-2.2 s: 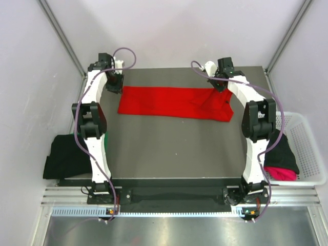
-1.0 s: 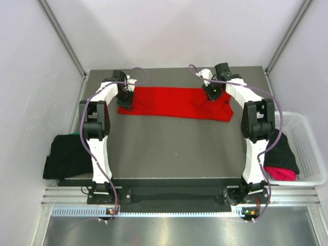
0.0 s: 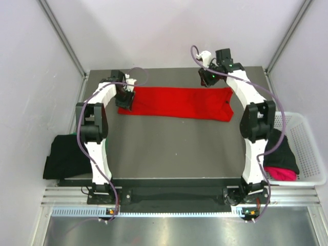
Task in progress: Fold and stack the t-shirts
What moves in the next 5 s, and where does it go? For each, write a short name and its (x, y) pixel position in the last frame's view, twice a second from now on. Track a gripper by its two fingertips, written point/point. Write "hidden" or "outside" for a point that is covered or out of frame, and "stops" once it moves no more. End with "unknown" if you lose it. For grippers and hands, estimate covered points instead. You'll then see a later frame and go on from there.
red t-shirt: (176, 103) (176, 103) (176, 103) (176, 105) (174, 114) (175, 121) (178, 125) (187, 130) (193, 133) stops
robot's left gripper: (127, 109)/(132, 110) (123, 103)/(128, 109) (121, 110)/(125, 116) (124, 120)/(124, 120) (129, 145)/(129, 145) (139, 160)/(139, 160) (150, 166)/(150, 166) (190, 179)/(190, 179) (205, 129)/(207, 138) (166, 99)/(171, 100) (178, 96)/(183, 96)
robot's right gripper: (202, 84)/(206, 81) (210, 108)/(215, 103) (211, 113)/(216, 108) (213, 113)/(218, 108) (223, 117)/(229, 116) (219, 113)/(226, 113) (219, 107)/(220, 107) (213, 93)/(216, 94) (216, 94)/(222, 95) (221, 99)/(226, 99) (222, 106)/(228, 105)

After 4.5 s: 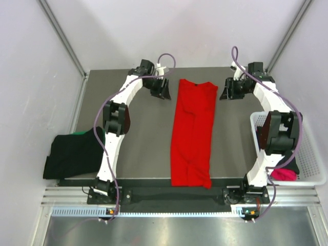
red t-shirt: (193, 133) (193, 133) (193, 131) (188, 125) (185, 121) (184, 120) (184, 120) (184, 120) (184, 115) (183, 107) (182, 101)
robot's left gripper: (166, 99)/(171, 100) (178, 96)/(183, 96) (182, 94)/(182, 94) (174, 89)/(174, 89) (161, 85)/(166, 85) (150, 117)/(154, 114) (159, 157)/(163, 154) (168, 162)/(172, 160) (171, 161)/(171, 161) (169, 128)/(169, 128) (170, 112)/(170, 112)
robot's right gripper: (221, 99)/(226, 99) (222, 106)/(228, 105) (223, 105)/(230, 104) (223, 105)/(230, 104) (222, 106)/(228, 105) (213, 141)/(218, 143) (211, 156)/(216, 158) (204, 162)/(209, 163) (203, 162)/(203, 162) (205, 135)/(205, 135) (201, 117)/(201, 117)

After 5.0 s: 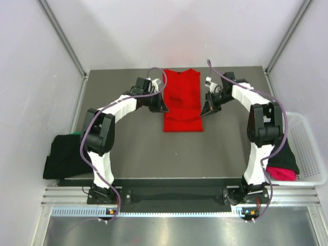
robot's left gripper: (169, 111)/(169, 111) (168, 106)/(169, 106) (157, 108)/(166, 107) (159, 131)/(167, 127) (163, 130)/(169, 126) (166, 130)/(170, 128) (167, 126)/(167, 126) (165, 112)/(165, 112) (166, 110)/(166, 110) (168, 91)/(168, 91) (156, 82)/(167, 83)
robot's right gripper: (201, 116)/(201, 116) (199, 109)/(199, 109) (206, 108)/(210, 108) (204, 127)/(208, 129) (200, 132)/(204, 134) (197, 131)/(200, 133) (200, 129)/(200, 129) (207, 119)/(207, 119) (207, 115)/(207, 115) (203, 95)/(203, 95) (200, 85)/(203, 84)

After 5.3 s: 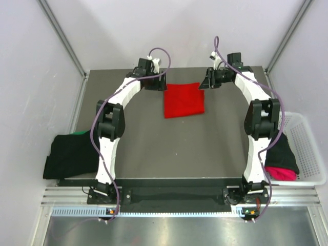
red t-shirt: (184, 100) (184, 100) (186, 101) (179, 118) (154, 138) (131, 143) (104, 144) (91, 142) (86, 145) (83, 146) (82, 147)
robot's left gripper: (156, 89)/(166, 90) (156, 101)/(165, 97) (176, 103)/(178, 102) (170, 118)/(171, 118) (145, 136)/(146, 136) (125, 137)/(125, 137) (102, 140)/(103, 140) (82, 136)/(82, 136) (71, 144)/(72, 145) (63, 147)/(63, 147) (54, 112)/(73, 115)
robot's right gripper: (198, 89)/(200, 89) (192, 100)/(194, 100) (192, 103)/(195, 103) (208, 93)/(211, 92) (217, 118)/(221, 116) (219, 117)/(224, 115) (215, 121)/(220, 119) (213, 123)/(217, 122) (212, 123)/(217, 122) (212, 123)/(217, 122) (210, 125)/(220, 121)

